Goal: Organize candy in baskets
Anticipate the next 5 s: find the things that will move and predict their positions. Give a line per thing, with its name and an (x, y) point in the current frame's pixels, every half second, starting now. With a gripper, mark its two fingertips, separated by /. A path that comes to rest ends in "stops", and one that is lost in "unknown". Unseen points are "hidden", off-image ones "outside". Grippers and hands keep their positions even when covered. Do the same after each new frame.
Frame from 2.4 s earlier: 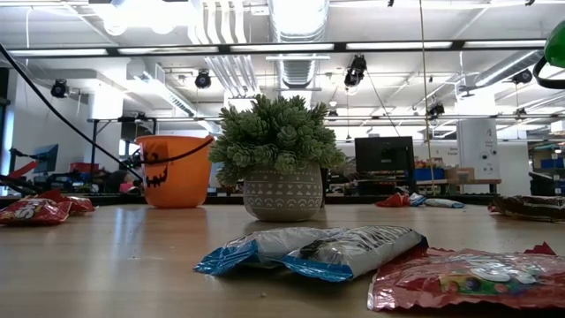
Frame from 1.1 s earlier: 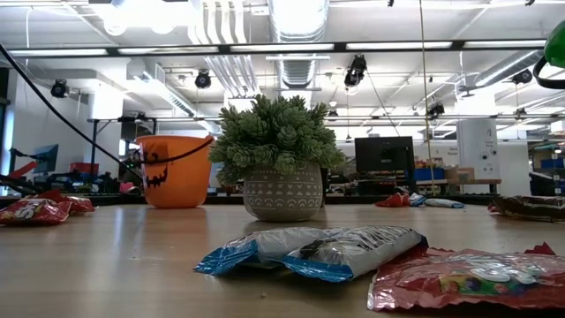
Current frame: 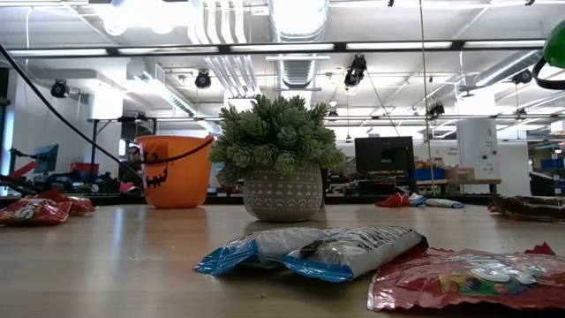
small silver and blue candy bar: (444, 203) (444, 203) (444, 203) (444, 203) (444, 203) (444, 203) (444, 203) (444, 203) (444, 203) (447, 203) (458, 194)
robot's left gripper: outside outside outside (232, 18)/(237, 20) (222, 34)/(226, 37) stops
robot's right gripper: outside (467, 6)/(466, 27) (388, 71)/(399, 78) (406, 127)/(420, 128) (443, 160)/(457, 159) (441, 177)/(455, 177) (432, 186)/(446, 186) (439, 203)/(453, 202) (446, 213)/(460, 210) (453, 212)/(457, 212) (464, 203)/(464, 203)

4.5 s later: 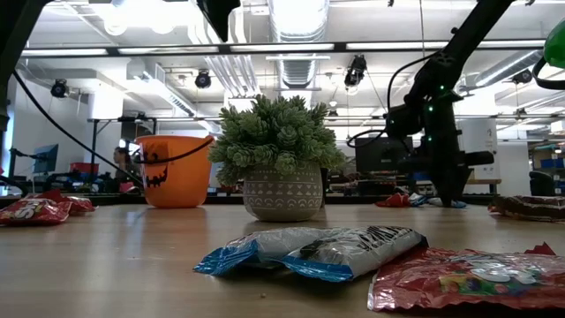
small silver and blue candy bar: (447, 203) (458, 194) (424, 166) (379, 133) (348, 111) hidden hidden hidden hidden hidden hidden
robot's left gripper: (220, 36)/(224, 40) (220, 36)/(224, 40) (223, 39)/(225, 44) (223, 39)/(225, 44) (220, 39)/(222, 43) (216, 40)/(218, 45) (210, 37)/(213, 43) (213, 40)/(216, 45) (217, 45)/(221, 49) (234, 46)/(236, 40) (228, 46)/(231, 35)
robot's right gripper: (453, 212)/(457, 212) (464, 203)/(464, 203) (449, 169)/(449, 169) (390, 134)/(390, 134) (334, 111)/(334, 111) (307, 126)/(307, 126) (297, 120)/(299, 122) (312, 112)/(320, 120) (374, 69)/(380, 78) (398, 49)/(406, 57) (408, 50)/(415, 58)

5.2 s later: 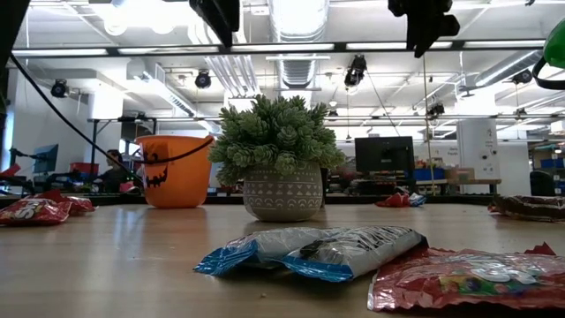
silver and blue candy bar: (269, 247) (269, 247) (269, 247) (269, 247) (269, 247) (269, 247) (269, 247) (268, 246) (265, 236) (248, 165) (254, 75)
robot's left gripper: (227, 44)/(232, 31) (242, 21)/outside (263, 52)/(291, 14) (207, 140)/(228, 125) (260, 133)/(294, 107) (272, 159)/(310, 146) (250, 196)/(285, 192) (240, 230)/(274, 234) (250, 243)/(259, 243) (221, 170)/(222, 170) (237, 71)/(238, 70)

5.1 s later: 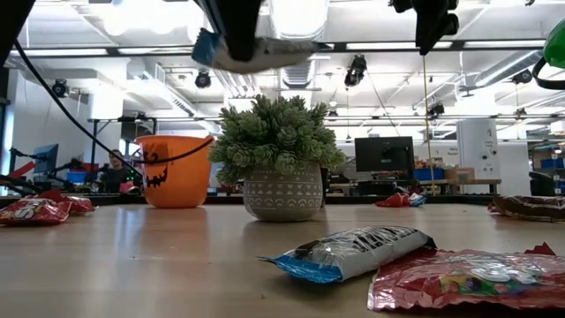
silver and blue candy bar: (256, 51) hidden hidden (249, 3) (246, 5) (250, 7) (254, 7) (259, 12) (264, 21) (274, 42) (291, 84)
robot's left gripper: (235, 58)/(236, 57) (248, 1)/(248, 1) outside (251, 10)/(251, 10) (246, 6)/(246, 6) (251, 9)/(251, 8) (253, 8)/(253, 8) (255, 9)/(255, 8) (248, 13)/(249, 13) (237, 19)/(236, 19) (237, 19)/(236, 19)
robot's right gripper: (419, 47)/(422, 55) (413, 39)/(415, 50) (377, 18)/(379, 32) outside outside outside outside/(272, 7) (263, 4)/(266, 12) (265, 8)/(265, 9) (277, 34)/(278, 34) (292, 80)/(292, 81)

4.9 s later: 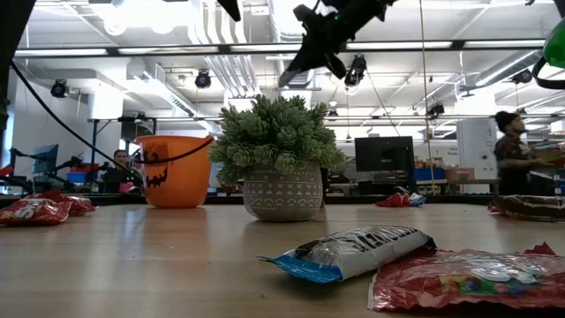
robot's left gripper: (237, 19)/(236, 19) (236, 20)/(235, 20) (235, 21)/(235, 22) (233, 21)/(234, 22) (215, 2)/(217, 1) (171, 15)/(171, 11) (129, 58)/(130, 53) (76, 106)/(83, 105) (85, 119)/(100, 117) (62, 138)/(77, 137) (52, 171)/(67, 171)
robot's right gripper: (291, 71)/(291, 72) (294, 116)/(294, 116) (291, 123)/(296, 128) (320, 73)/(325, 80) (361, 40)/(368, 47) (373, 53)/(380, 59) (371, 57)/(378, 64) (373, 57)/(378, 63) (373, 54)/(377, 60) (378, 51)/(381, 57) (378, 51)/(381, 57)

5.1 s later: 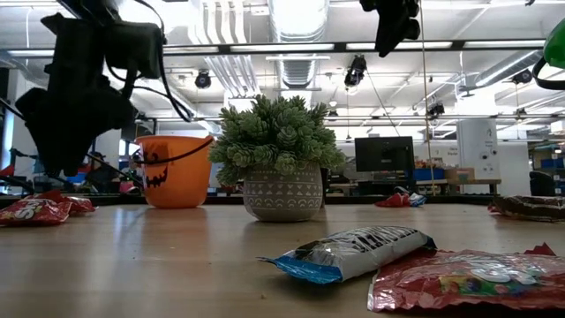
red candy packet: (69, 204) (69, 204) (69, 204) (70, 206) (63, 207) (73, 195) (99, 143) (141, 89) (177, 64) (208, 45) (216, 48)
robot's left gripper: (54, 175)/(68, 175) (57, 189)/(71, 189) (60, 192)/(71, 193) (59, 203)/(71, 204) (47, 214)/(52, 215) (59, 200)/(59, 200) (95, 132)/(95, 132) (138, 89)/(138, 89) (188, 64)/(188, 64) (207, 45)/(207, 45) (223, 49)/(223, 49)
robot's right gripper: (378, 51)/(381, 57) (377, 50)/(381, 56) (376, 48)/(380, 55) (376, 48)/(380, 55) (376, 45)/(379, 53) (375, 40)/(379, 48) (371, 38)/(374, 46) (338, 16)/(341, 27) (297, 12)/(301, 24) (252, 5)/(256, 26) (234, 21)/(238, 41)

